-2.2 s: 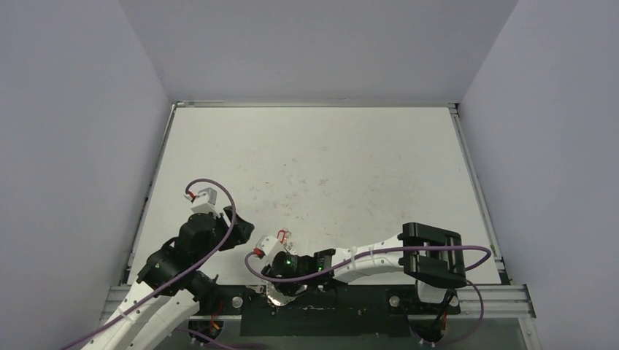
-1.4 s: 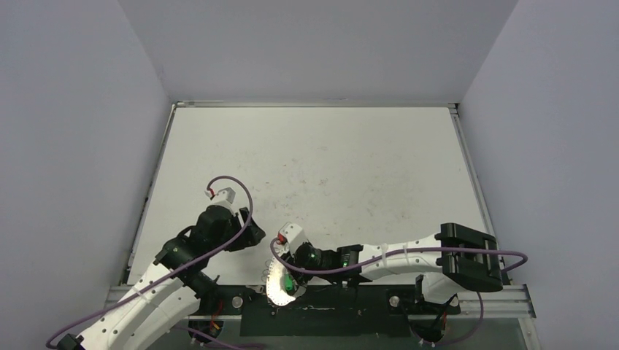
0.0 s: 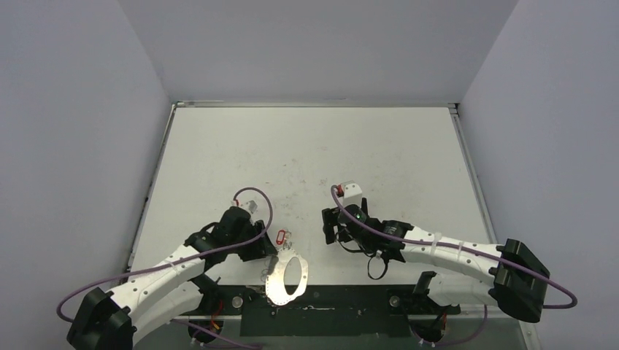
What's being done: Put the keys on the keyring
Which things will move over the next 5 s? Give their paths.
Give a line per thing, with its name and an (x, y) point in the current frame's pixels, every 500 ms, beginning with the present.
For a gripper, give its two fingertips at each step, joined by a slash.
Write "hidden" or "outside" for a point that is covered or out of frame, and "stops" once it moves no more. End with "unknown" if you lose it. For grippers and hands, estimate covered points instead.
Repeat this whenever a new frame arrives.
large flat metal keyring: (287, 277) (298, 278) (300, 277) (304, 273) (308, 267) (313, 262) stops
key with black tag: (259, 291) (261, 292) (261, 292) (268, 286) (276, 279) (285, 271) (285, 271) (285, 271) (286, 270) (289, 269) (293, 270)
robot's left gripper: (268, 255)/(277, 253) (295, 254)/(296, 254) (301, 230)/(309, 229) (263, 228)/(276, 226) (269, 248)/(280, 246) (279, 241)/(288, 244) (275, 232)/(283, 237) (275, 236)/(283, 240) (276, 238)/(284, 242) (284, 239)/(290, 244) (296, 247)/(298, 254)
robot's right gripper: (324, 229)/(345, 223) (306, 257)/(316, 253) (313, 260)/(321, 256) (314, 257)/(314, 257) (320, 242)/(324, 240) (298, 249)/(305, 239) (288, 250)/(292, 242) (293, 252)/(297, 244) (297, 250)/(297, 250) stops

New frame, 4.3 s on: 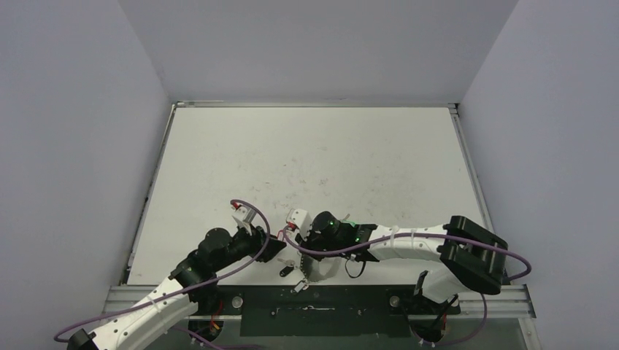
large flat metal keyring: (320, 263) (316, 263) (312, 263) (309, 263) (309, 263) (313, 265) (310, 265) (308, 261) (306, 257) stops
key with black tag: (287, 269) (291, 270) (295, 271) (299, 271) (300, 270) (296, 271) (294, 274) (292, 272) stops
robot's left gripper: (279, 238)/(286, 242) (293, 245)/(297, 254) (298, 248)/(300, 258) (302, 256)/(303, 261) (304, 255)/(304, 258) (302, 249)/(303, 255) (301, 249)/(302, 256) (305, 258)/(305, 258) (302, 252)/(302, 252) (295, 249)/(295, 249) (294, 250)/(294, 250)
robot's right gripper: (300, 251)/(300, 251) (300, 249)/(300, 249) (305, 252)/(305, 252) (303, 252)/(303, 252) (302, 253)/(302, 253) (302, 255)/(302, 255) (302, 256)/(302, 256) (302, 256)/(302, 256) (297, 259)/(301, 241) (315, 221)/(336, 206) (344, 213)/(359, 212)

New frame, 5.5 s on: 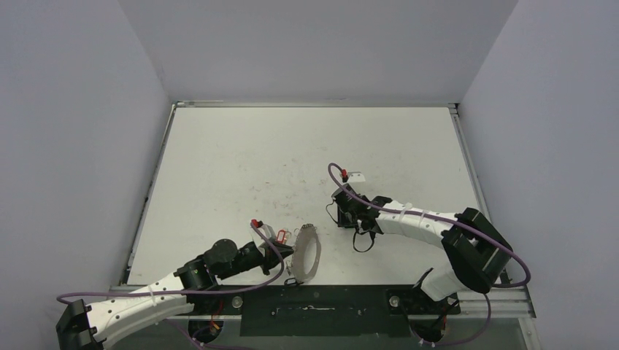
key with green tag: hidden hidden hidden hidden hidden hidden (330, 238) (302, 256) (299, 254) hidden hidden
robot's right gripper: (342, 220)/(348, 220) (337, 221)/(345, 221) (333, 222)/(338, 221) (333, 223)/(342, 222) (336, 225)/(342, 225) (338, 220)/(338, 220) (330, 233)/(330, 233) (307, 255)/(307, 255) (298, 259)/(298, 259) (299, 253)/(299, 253) (302, 250)/(302, 250)

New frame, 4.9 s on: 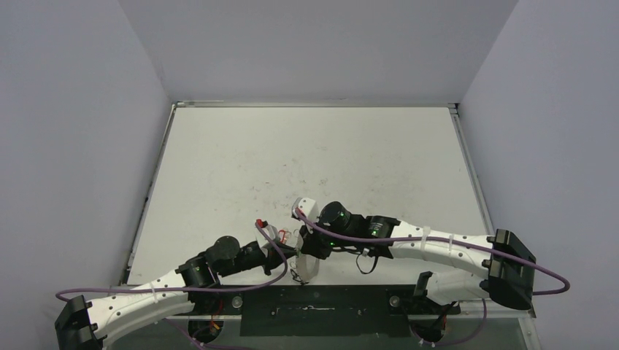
key with green tag: hidden hidden (300, 260) (299, 263) (298, 264) (298, 265) hidden hidden hidden (310, 268) (307, 268)
robot's left gripper: (298, 251)/(298, 251) (298, 251)/(298, 251) (298, 252)/(298, 252) (300, 254)/(300, 254) (300, 254)/(300, 254) (300, 255)/(300, 255) (298, 252)/(300, 257) (299, 250)/(301, 256) (304, 252)/(305, 257) stops
robot's right gripper: (302, 250)/(302, 250) (302, 251)/(302, 250) (304, 248)/(313, 231) (303, 258)/(305, 244) (299, 255)/(299, 253) (299, 256)/(299, 253) (300, 256)/(300, 256) (307, 254)/(307, 254) (310, 257)/(310, 257) stops

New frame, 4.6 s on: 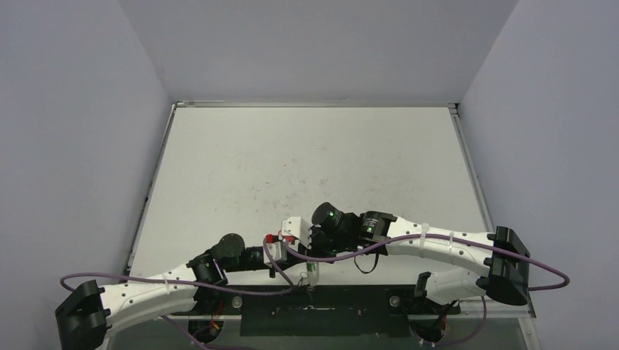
robot's left gripper: (308, 259)/(308, 259) (306, 257)/(306, 260) (308, 259)/(308, 260) (306, 259)/(306, 259) (304, 256)/(304, 256) stops
robot's right gripper: (307, 258)/(307, 258) (305, 261)/(305, 261) (305, 262)/(305, 262) (305, 262)/(307, 247) (311, 256)/(311, 242) (303, 253)/(303, 248) stops

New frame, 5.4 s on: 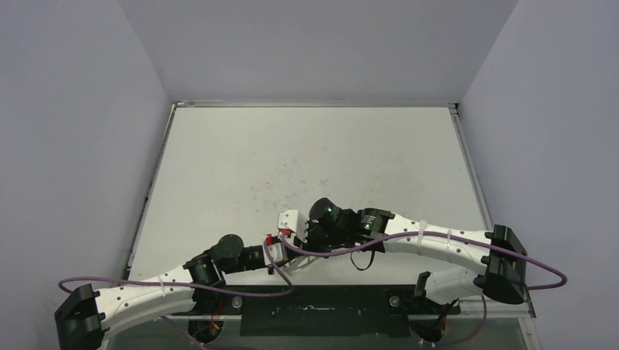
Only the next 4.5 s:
robot's left gripper: (305, 253)/(305, 253) (303, 252)/(303, 252) (302, 251)/(302, 251) (299, 246)/(300, 250) (282, 246)/(287, 250) (262, 257)/(276, 257) (258, 262)/(277, 260) (254, 247)/(279, 243) (236, 233)/(258, 219) (234, 225)/(256, 212)
robot's right gripper: (302, 251)/(302, 251) (310, 250)/(313, 237) (307, 252)/(308, 241) (305, 255)/(306, 242) (301, 274)/(301, 258) (296, 254)/(310, 229) (310, 231)/(332, 216) (286, 273)/(305, 251) (271, 293)/(287, 273) (277, 291)/(289, 279)

